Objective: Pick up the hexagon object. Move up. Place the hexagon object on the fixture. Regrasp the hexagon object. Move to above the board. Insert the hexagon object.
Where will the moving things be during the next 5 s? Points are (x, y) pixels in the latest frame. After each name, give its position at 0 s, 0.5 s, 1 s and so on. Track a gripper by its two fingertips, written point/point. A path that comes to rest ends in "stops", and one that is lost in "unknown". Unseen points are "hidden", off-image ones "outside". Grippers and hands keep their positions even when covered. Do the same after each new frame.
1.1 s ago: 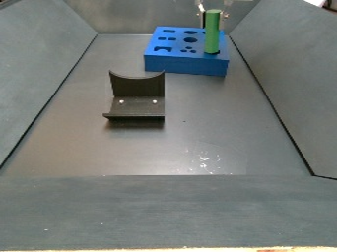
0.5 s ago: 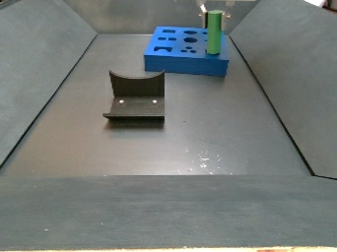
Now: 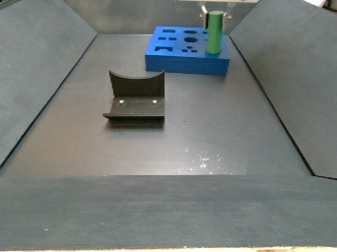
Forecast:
green hexagonal peg: (214, 33) (215, 37) (214, 36) (213, 37) (212, 38) (210, 38) (209, 38) (209, 41) (211, 43) (211, 45) (210, 46)
gripper: (207, 29)/(221, 30) (208, 32)/(221, 34) (206, 31)/(219, 33) (206, 33)/(219, 35) (205, 33)/(218, 35) (203, 33)/(216, 35) (202, 33)/(215, 35) (203, 36)/(215, 38) (204, 39)/(217, 41) (204, 41)/(217, 43) (201, 42)/(215, 44)

